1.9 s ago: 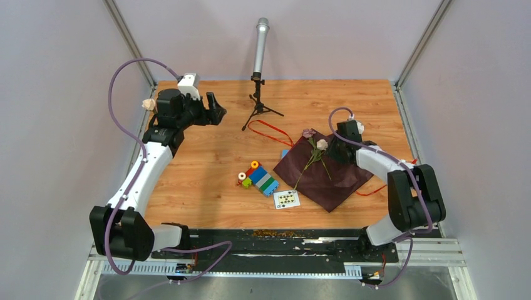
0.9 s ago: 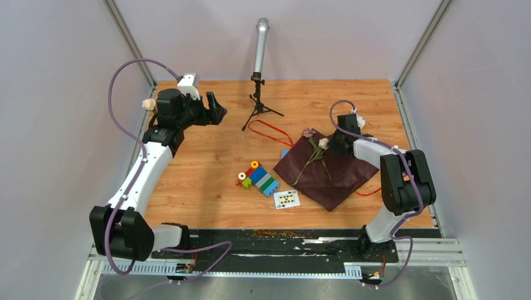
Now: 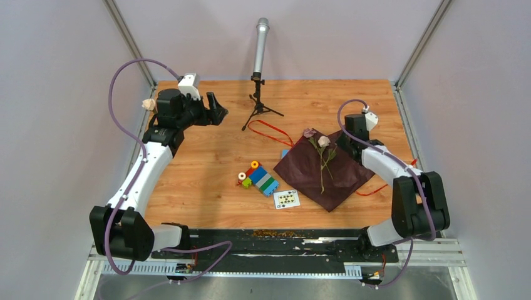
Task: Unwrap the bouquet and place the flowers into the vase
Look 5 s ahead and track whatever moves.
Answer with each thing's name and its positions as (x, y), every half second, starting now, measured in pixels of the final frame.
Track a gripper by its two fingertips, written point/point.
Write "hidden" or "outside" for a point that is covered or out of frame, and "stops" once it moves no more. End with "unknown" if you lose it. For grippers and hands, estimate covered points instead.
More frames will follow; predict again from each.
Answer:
mauve rose with leafy stem: (347, 137) (358, 138) (343, 140) (337, 143) (336, 144) (336, 144) (337, 144) (346, 140) (352, 134) (329, 137) (313, 141)
cream rose: (323, 164) (340, 159) (331, 161) (325, 163) (323, 163) (323, 163) (325, 163) (326, 162) (323, 166) stops
robot's left gripper: (209, 110)/(227, 111) (214, 111)/(232, 112) (226, 113)/(244, 117) (284, 152)/(297, 157) (306, 175)/(316, 174) (312, 188)/(321, 187) (319, 185)/(319, 185) (316, 186)/(316, 186) (309, 184)/(322, 183) (304, 151)/(316, 161) (311, 148)/(315, 152)
robot's right gripper: (341, 141)/(341, 141) (360, 130)/(360, 130) (347, 129)/(347, 129) (336, 137)/(336, 137) (338, 137)/(338, 137) (338, 136)/(338, 136) (339, 137)/(339, 137) (352, 132)/(352, 132) (354, 125)/(355, 125) (326, 134)/(326, 134) (311, 137)/(311, 137)

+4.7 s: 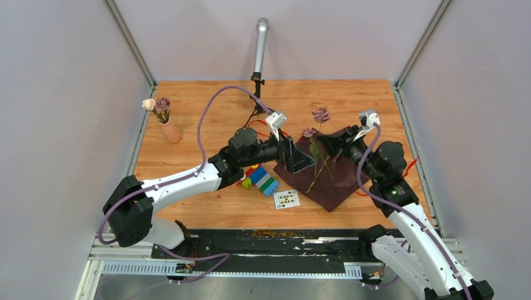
mauve rose with leafy stem: (319, 139) (310, 142) (309, 142) (273, 124) (201, 97) (161, 95) (153, 97) (155, 101) (157, 104) (160, 108) (163, 112)
robot's left gripper: (305, 150)/(316, 160) (312, 148)/(314, 150) (313, 149)/(313, 149) (290, 137)/(290, 137) (201, 98)/(201, 98) (157, 94)/(157, 94) (150, 93)/(150, 93) (149, 95)/(149, 95) (153, 100)/(153, 100) (158, 109)/(158, 109) (158, 114)/(162, 113)
robot's right gripper: (318, 135)/(318, 135) (309, 138)/(309, 137) (306, 139)/(306, 139) (309, 141)/(320, 132) (321, 144)/(337, 138) stops

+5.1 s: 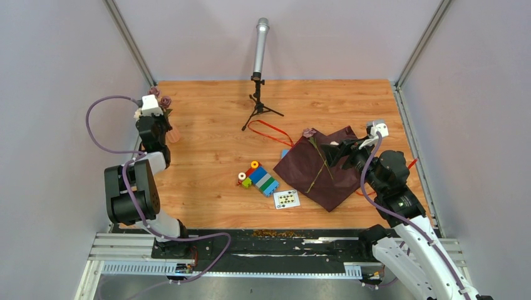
cream rose: (323, 167) (323, 167) (323, 167) (323, 167) (323, 167) (323, 167) (323, 167) (312, 159) (300, 151) (287, 142) (285, 143)
robot's left gripper: (156, 114)/(162, 113) (145, 114)/(165, 109) (132, 105)/(155, 96) (133, 109)/(158, 102) (183, 109)/(206, 109) (212, 121)/(232, 124) (215, 121)/(234, 125) (221, 123)/(239, 127) (264, 132)/(275, 137) (284, 134)/(287, 137) (289, 139)/(289, 139)
robot's right gripper: (322, 145)/(339, 140) (322, 145)/(339, 140) (324, 144)/(342, 141) (328, 146)/(345, 146) (321, 159)/(334, 160) (320, 170)/(326, 172) (318, 172)/(322, 173) (321, 168)/(321, 168) (301, 147)/(301, 147) (282, 152)/(282, 152) (282, 154)/(282, 154)

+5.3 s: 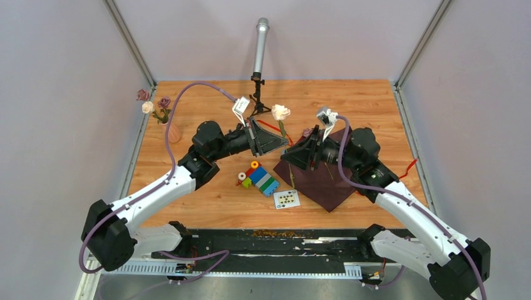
cream rose: (285, 145) (247, 118) (178, 101) (159, 97) (152, 97) (156, 104) (158, 110) (161, 113) stops
robot's left gripper: (288, 141)/(288, 141) (252, 117)/(252, 117) (172, 90)/(172, 90) (142, 88)/(142, 88) (148, 87)/(148, 87) (154, 96)/(154, 96) (157, 103)/(157, 103) (159, 109)/(159, 109) (157, 111)/(162, 110) (150, 114)/(168, 109) (140, 108)/(163, 100)
robot's right gripper: (281, 155)/(285, 150) (296, 151)/(309, 138) (302, 158)/(318, 146) stops

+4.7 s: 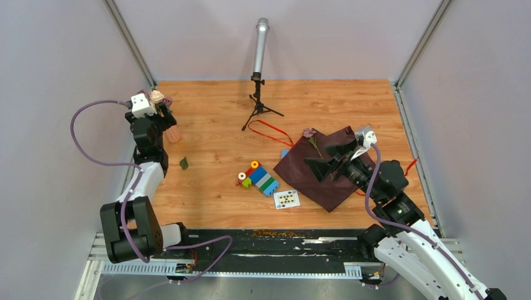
dusty pink rose with thin stem: (319, 154) (319, 154) (319, 154) (319, 154) (319, 154) (319, 154) (319, 154) (319, 151) (313, 141) (298, 131) (283, 132)
robot's left gripper: (146, 114)/(166, 107) (143, 106)/(165, 98) (186, 99)/(208, 98) (210, 117)/(229, 120) (210, 122)/(230, 125) (210, 122)/(229, 125) (210, 122)/(229, 125) (213, 124)/(232, 127) (233, 129)/(250, 131) (265, 132)/(275, 136) (273, 126)/(276, 133)
robot's right gripper: (305, 158)/(321, 147) (304, 160)/(320, 148) (302, 153)/(322, 147) (319, 155)/(338, 156) (316, 160)/(327, 161) (317, 157)/(324, 157) (320, 157)/(323, 157) (321, 157)/(321, 157) (317, 143)/(317, 143) (298, 136)/(298, 135) (283, 142)/(284, 141)

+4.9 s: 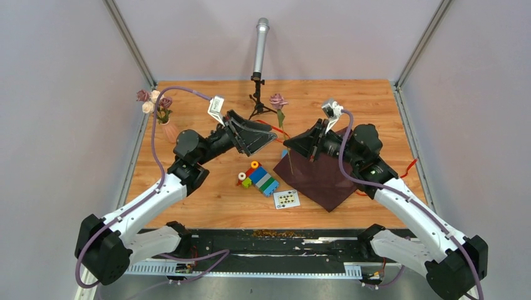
dusty pink rose with thin stem: (284, 132) (282, 133) (280, 134) (279, 134) (215, 101) (162, 104) (149, 106) (148, 106) (149, 103) (153, 105) (156, 108)
robot's left gripper: (272, 126)/(276, 134) (281, 132)/(282, 135) (283, 134)/(283, 134) (282, 132)/(282, 132) (216, 99)/(216, 99) (160, 97)/(160, 97) (143, 100)/(143, 100) (141, 101)/(141, 101) (142, 95)/(142, 95) (146, 96)/(146, 96) (150, 100)/(150, 100)
robot's right gripper: (285, 141)/(285, 140) (280, 143)/(280, 142) (279, 143)/(279, 143) (279, 148)/(286, 139) (293, 148)/(309, 136) (310, 146)/(329, 139) (315, 146)/(334, 141) stops

